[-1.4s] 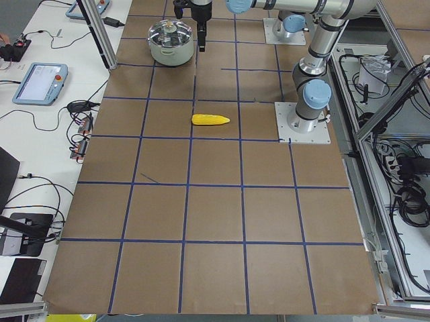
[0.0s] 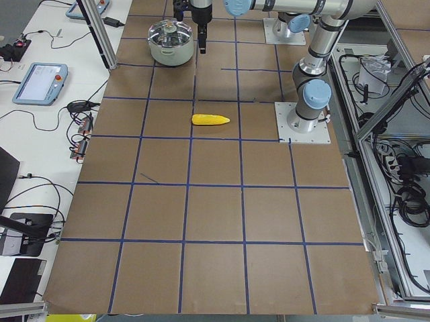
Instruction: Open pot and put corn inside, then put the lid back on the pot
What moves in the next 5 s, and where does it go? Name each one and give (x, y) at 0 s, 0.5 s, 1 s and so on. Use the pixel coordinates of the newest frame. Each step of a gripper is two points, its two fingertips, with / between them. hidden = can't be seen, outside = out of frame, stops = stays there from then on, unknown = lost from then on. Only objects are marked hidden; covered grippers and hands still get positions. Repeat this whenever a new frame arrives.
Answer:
glass pot lid: (170, 33) (170, 33) (170, 33) (170, 33) (170, 33) (169, 33) (169, 31) (173, 23) (183, 10) (194, 0) (198, 0)
left gripper: (180, 21)/(180, 15) (173, 24)/(174, 19) (169, 26)/(169, 21) (169, 28)/(170, 24) (170, 31)/(170, 26) (169, 30)/(169, 27) (169, 28)/(169, 26) (173, 20)/(173, 17) outside outside outside
right gripper: (203, 54)/(202, 48) (202, 55)/(201, 49) (201, 56)/(201, 50) (201, 56)/(201, 50) (201, 56)/(201, 50) (201, 56)/(201, 50) (199, 58)/(199, 52) (196, 67)/(196, 61) (198, 93)/(197, 87) (200, 119)/(200, 112) (201, 119)/(201, 113)

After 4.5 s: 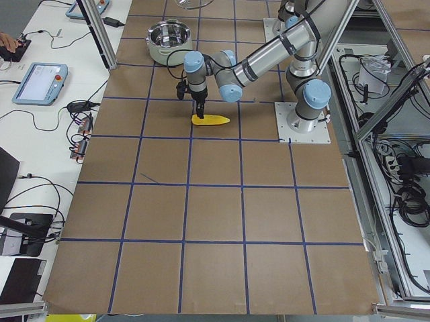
glass pot lid: (194, 0) (198, 0) (201, 0) hidden hidden hidden hidden hidden hidden hidden (180, 11)
yellow corn cob: (210, 120) (210, 118) (209, 116) (195, 89) (181, 61) (169, 36) (167, 32) (168, 39) (168, 44) stops
right gripper: (200, 119)/(200, 112) (201, 119)/(201, 113) (201, 120)/(201, 113) (187, 93)/(187, 86) (173, 65)/(173, 58) (160, 39)/(160, 33) (159, 35)/(159, 29) (159, 41)/(160, 35) (159, 45)/(160, 39) (158, 42)/(159, 35) (175, 51)/(174, 45)

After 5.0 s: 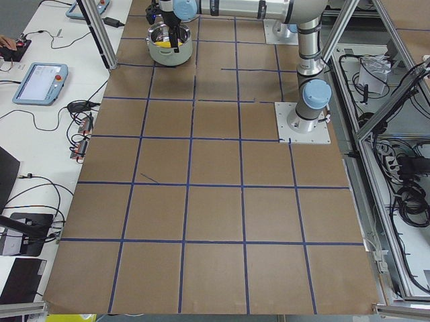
glass pot lid: (180, 11) (171, 21) (167, 27) (165, 30) stops
left gripper: (180, 7)/(180, 5) (171, 18)/(171, 15) (166, 24)/(166, 21) (164, 26)/(165, 24) (163, 28)/(164, 26) (164, 28)/(165, 26) stops
right gripper: (176, 52)/(175, 46) (191, 54)/(191, 48) (197, 54)/(197, 48) stops

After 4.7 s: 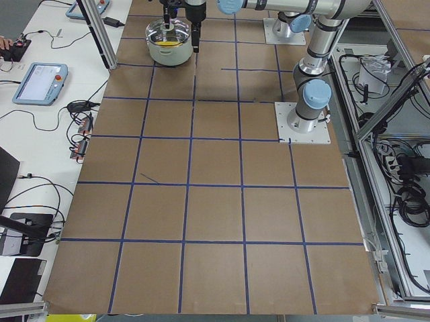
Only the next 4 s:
left gripper: (167, 28)/(167, 26) (167, 28)/(168, 25) (168, 29)/(168, 25) (176, 26)/(177, 21) (188, 21)/(188, 16) (195, 18)/(195, 13) stops

